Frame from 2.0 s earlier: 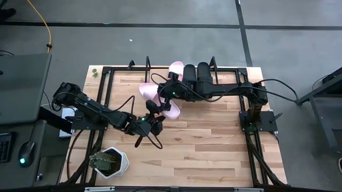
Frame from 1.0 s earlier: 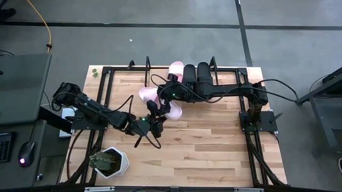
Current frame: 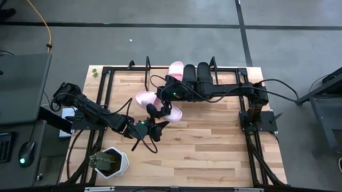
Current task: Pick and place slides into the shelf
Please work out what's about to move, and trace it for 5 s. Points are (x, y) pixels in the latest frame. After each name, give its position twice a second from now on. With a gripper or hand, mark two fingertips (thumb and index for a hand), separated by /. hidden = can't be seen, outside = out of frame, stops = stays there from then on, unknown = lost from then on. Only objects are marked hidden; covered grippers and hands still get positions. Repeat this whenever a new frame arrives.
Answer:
pink slide: (158, 106) (159, 105) (159, 105) (159, 104) (159, 105) (158, 105) (158, 106) (159, 105) (158, 107) (157, 109) (156, 114)
robot's left gripper: (169, 114)/(170, 122) (169, 114)/(169, 121) (169, 114)/(169, 121) (170, 114)/(170, 122) (170, 113)/(170, 121) (170, 114)/(170, 118) (170, 115)/(170, 117) (169, 115)/(169, 116) (168, 114)/(168, 115) (166, 117)/(166, 118) (165, 129)/(164, 130)
robot's right gripper: (155, 94)/(155, 94) (157, 92)/(157, 92) (159, 90)/(159, 90) (157, 93)/(157, 93) (156, 94)/(156, 94) (155, 95)/(155, 95) (155, 96)/(155, 96) (155, 96)/(155, 96) (156, 97)/(157, 93) (159, 91)/(160, 85) (164, 96)/(164, 90)

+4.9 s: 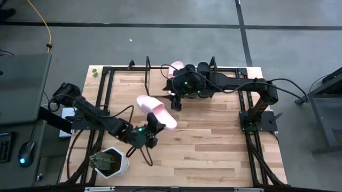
pink slide: (157, 113) (156, 118) (156, 111) (159, 103) (161, 98) (161, 90) (161, 88) (163, 86) (161, 83) stops
human hand: outside outside outside outside outside outside outside (129, 184)/(131, 191) (125, 179)/(133, 189) (127, 174)/(136, 183) (126, 172)/(136, 181)
robot's left gripper: (165, 126)/(165, 127) (162, 138)/(161, 138) (162, 127)/(162, 127) (160, 116)/(159, 117) (159, 109)/(159, 110) (160, 100)/(160, 101) (161, 100)/(161, 101) (163, 98)/(163, 98) (160, 93)/(160, 94) stops
robot's right gripper: (162, 96)/(163, 90) (165, 99)/(165, 93) (166, 100)/(165, 95) (166, 101)/(166, 95) (167, 100)/(166, 95) (167, 100)/(166, 95) (166, 100)/(166, 95) (167, 100)/(166, 95) (167, 102)/(166, 96) (167, 101)/(166, 96) (167, 106)/(166, 100)

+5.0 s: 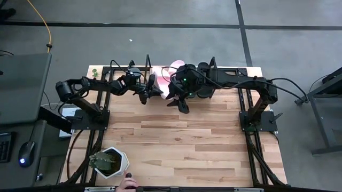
pink slide: (163, 83) (163, 83) (162, 81) (163, 82) (164, 83) (164, 83) (163, 83) (163, 78) (164, 76) (161, 77) (161, 74)
human hand: (126, 172)/(136, 181) (128, 174)/(135, 185) (128, 175)/(135, 187) (129, 176)/(135, 188) (130, 177)/(135, 188) (131, 179)/(136, 189) (132, 184)/(136, 191) outside outside outside outside
robot's left gripper: (162, 92)/(162, 93) (163, 93)/(162, 93) (163, 92)/(162, 93) (162, 93)/(162, 94) (162, 94)/(162, 95) (163, 94)/(162, 95) (163, 95)/(162, 98) (162, 97)/(160, 100) (162, 100)/(157, 109) (159, 114)/(155, 119) (147, 118)/(145, 123)
robot's right gripper: (167, 106)/(166, 100) (169, 97)/(169, 90) (169, 82)/(170, 77) (166, 79)/(168, 73) (165, 76)/(166, 73) (165, 75)/(165, 75) (164, 73)/(164, 73) (164, 72)/(164, 72) (166, 68)/(166, 68) stops

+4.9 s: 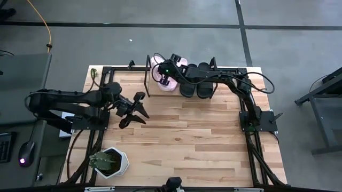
pink slide: (162, 74) (159, 74) (156, 75) (155, 76) stops
robot's left gripper: (149, 118)/(146, 123) (143, 118)/(141, 123) (143, 118)/(141, 123) (144, 117)/(142, 122) (144, 116)/(142, 121) (137, 113)/(135, 118) (134, 112)/(132, 117) stops
robot's right gripper: (164, 66)/(164, 66) (162, 66)/(162, 66) (158, 69)/(158, 69) (152, 77)/(153, 73) (154, 77)/(156, 70) (157, 77)/(159, 70) (163, 87)/(164, 79) (167, 91)/(167, 85) stops

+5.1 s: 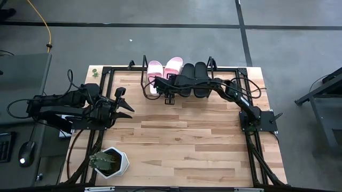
pink slide: (172, 74) (173, 74) (175, 75) (176, 76) (177, 77) (177, 78) stops
robot's left gripper: (134, 112)/(132, 117) (134, 112)/(132, 117) (134, 112)/(132, 117) (134, 112)/(132, 117) (134, 112)/(132, 117) (134, 112)/(132, 117) (134, 112)/(132, 117) (134, 112)/(132, 117) (135, 109)/(133, 115) (136, 106)/(135, 112) (136, 98)/(136, 103)
robot's right gripper: (168, 93)/(169, 87) (170, 91)/(170, 90) (174, 90)/(174, 90) (174, 89)/(174, 89) (178, 91)/(178, 91) (176, 95)/(176, 95) (176, 98)/(176, 97) (176, 100)/(177, 94) (176, 100)/(177, 95) (167, 98)/(168, 93) (157, 93)/(158, 87)

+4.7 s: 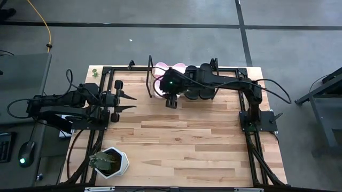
robot's left gripper: (137, 101)/(136, 106) (136, 98)/(135, 104) (137, 101)/(136, 107) (134, 94)/(133, 99) (129, 78)/(128, 84) (113, 79)/(112, 85) (109, 82)/(108, 89) (114, 86)/(113, 92) (114, 92)/(113, 98) (113, 98)/(112, 104) (119, 102)/(118, 108)
robot's right gripper: (164, 96)/(164, 90) (151, 92)/(151, 86) (158, 100)/(157, 93) (178, 97)/(176, 89) (196, 89)/(195, 80) (229, 87)/(227, 79) (241, 90)/(240, 82) (244, 96)/(243, 89) (241, 99)/(241, 92) (232, 107)/(231, 100) (229, 108)/(229, 102)

